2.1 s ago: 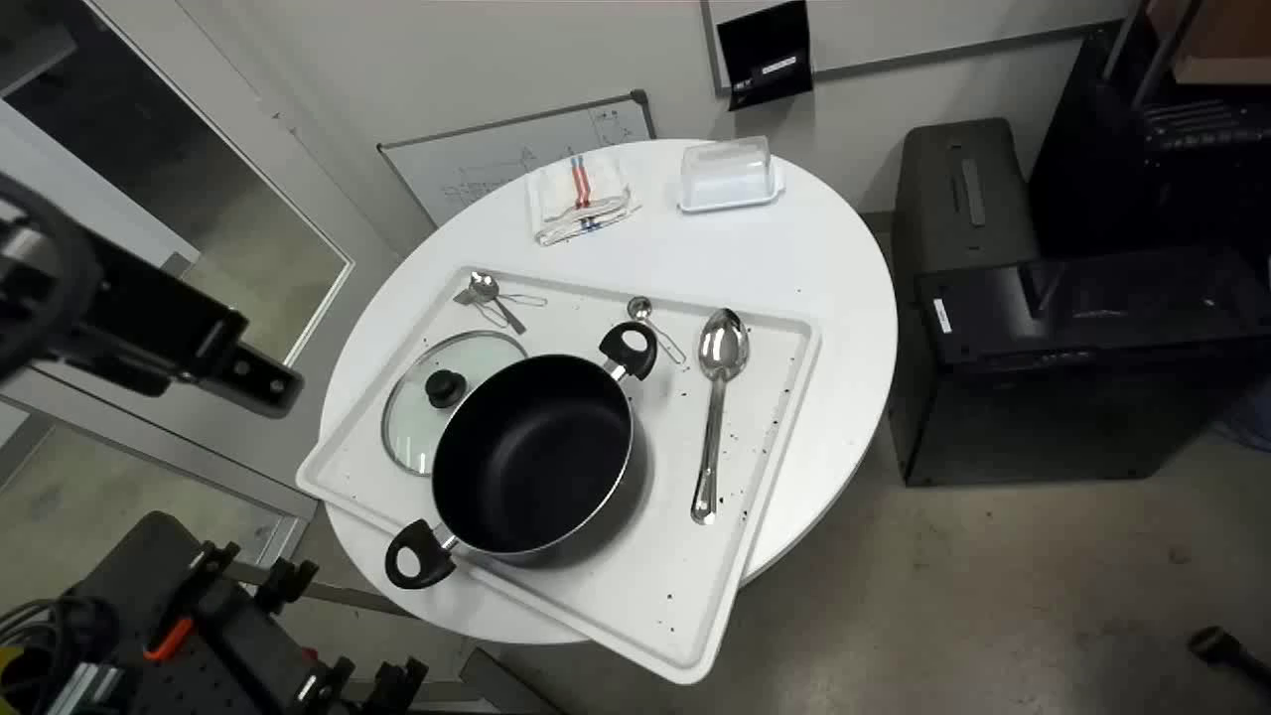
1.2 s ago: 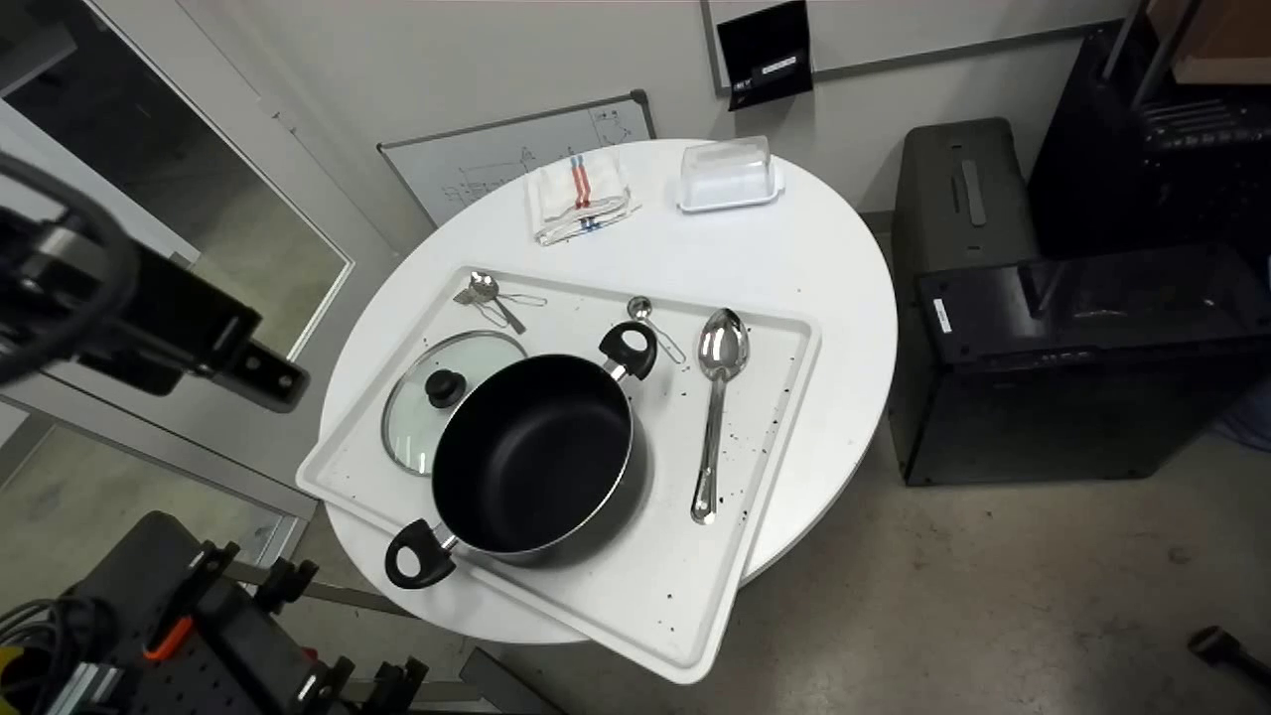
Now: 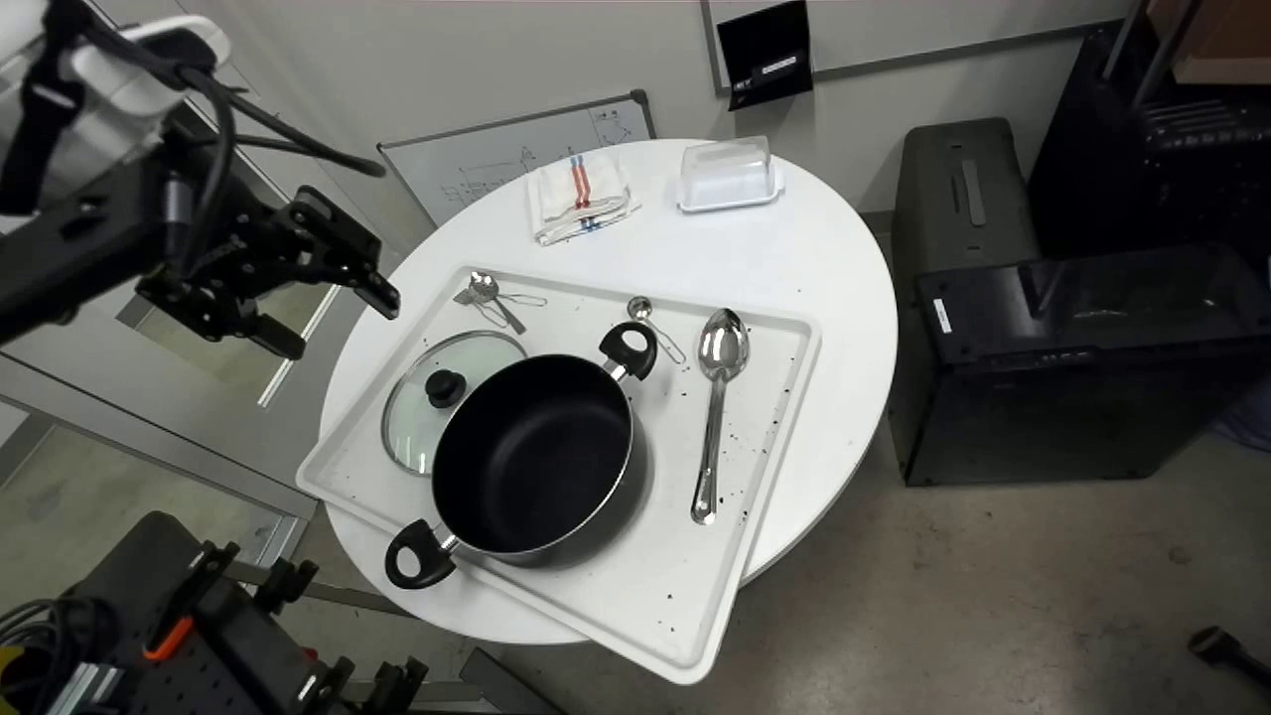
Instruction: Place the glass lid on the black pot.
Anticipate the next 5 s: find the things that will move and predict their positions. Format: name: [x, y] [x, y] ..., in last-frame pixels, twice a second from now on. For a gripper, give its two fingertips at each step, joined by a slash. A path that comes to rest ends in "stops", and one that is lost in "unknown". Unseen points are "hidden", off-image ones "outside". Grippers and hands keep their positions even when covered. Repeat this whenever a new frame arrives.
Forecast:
glass lid with black knob: [457, 403] [457, 403] [457, 403] [457, 403] [457, 403] [457, 403] [457, 403] [457, 403] [458, 400] [448, 392] [433, 372]
gripper: [396, 312]/[308, 351] [409, 321]/[331, 368] [424, 345]/[356, 395] [447, 349]/[393, 400] [452, 349]/[408, 398] [463, 356]/[423, 404] [465, 364]/[429, 412] [461, 375]/[441, 403] [460, 375]/[442, 401] [450, 368]/[432, 393] [436, 349]/[417, 375]

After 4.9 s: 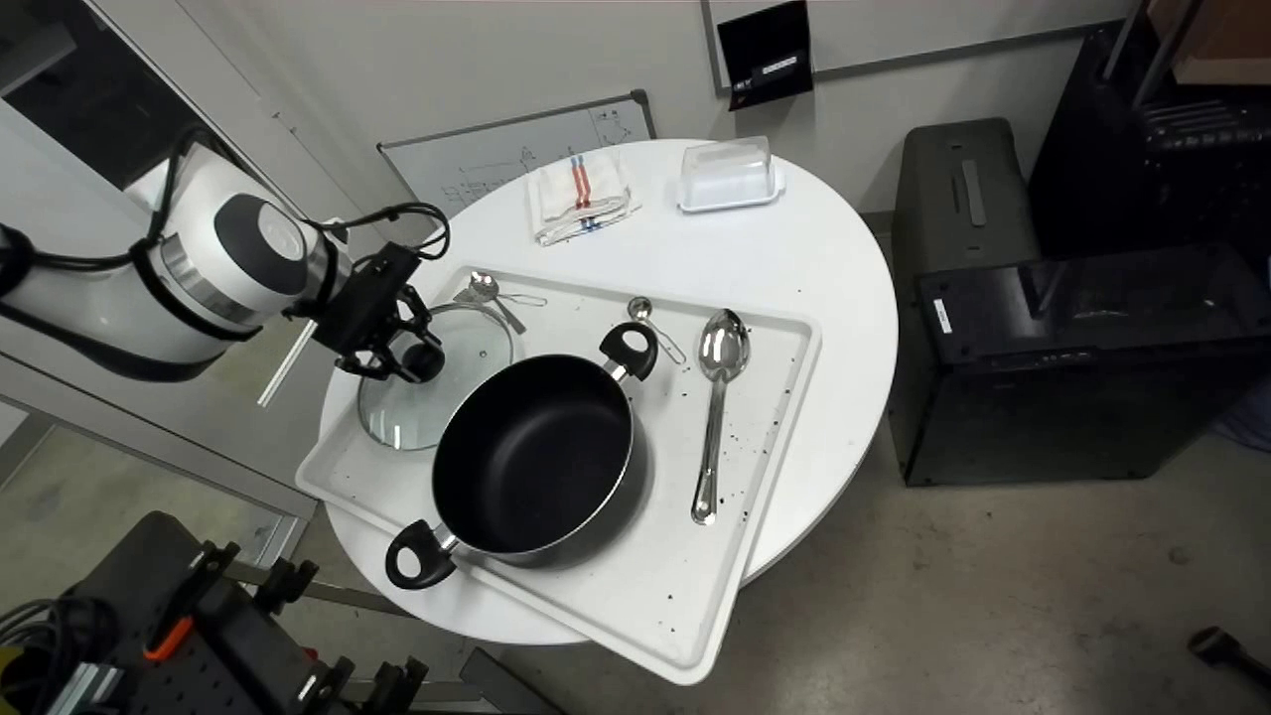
glass lid with black knob: [435, 375] [420, 353] [414, 343] [430, 349] [464, 366] [498, 394] [518, 422] [517, 433] [517, 445] [519, 453] [524, 456]
gripper: [438, 352]/[419, 378] [422, 324]/[403, 352] [413, 313]/[392, 341] [433, 316]/[410, 345] [469, 333]/[443, 363] [504, 361]/[474, 392] [525, 394]/[494, 426] [526, 407]/[494, 439] [521, 419]/[488, 450] [521, 425]/[489, 456] [529, 426]/[497, 456]

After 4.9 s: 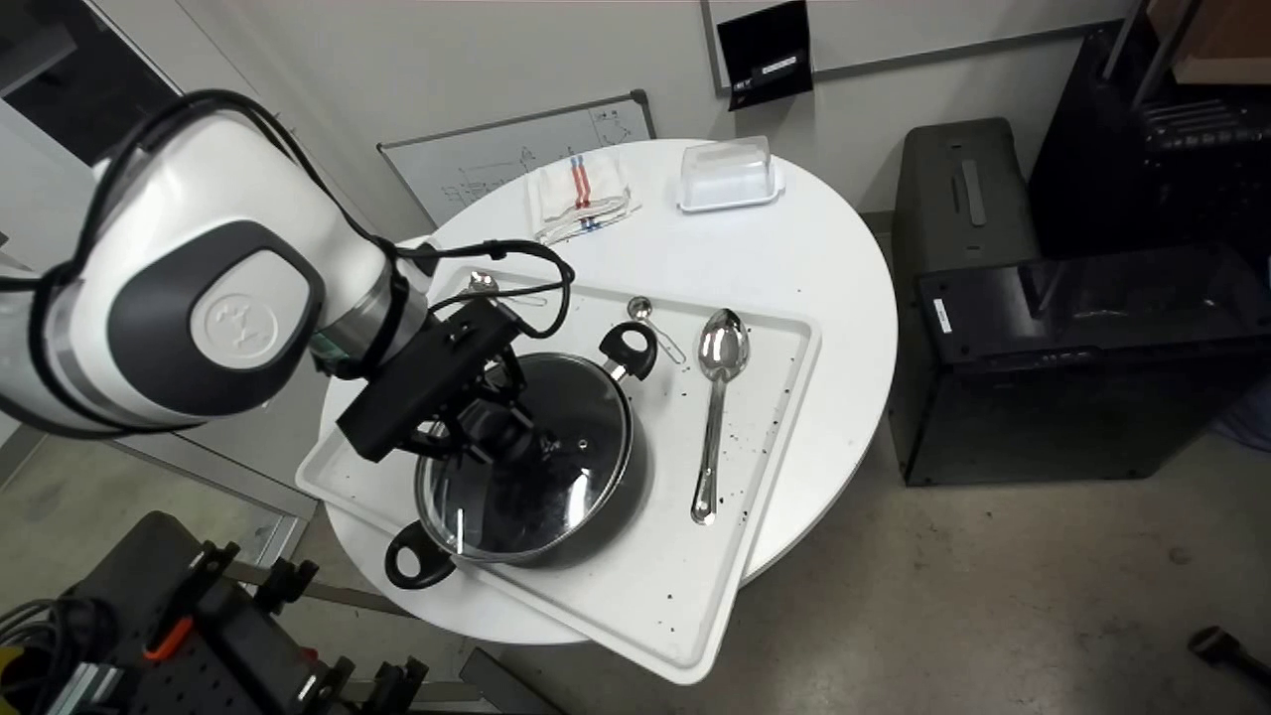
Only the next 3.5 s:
gripper: [527, 426]/[495, 457] [534, 424]/[502, 454] [538, 422]/[507, 452] [538, 422]/[506, 452] [535, 421]/[504, 450] [535, 414]/[498, 448] [536, 381]/[476, 436] [529, 370]/[467, 425]

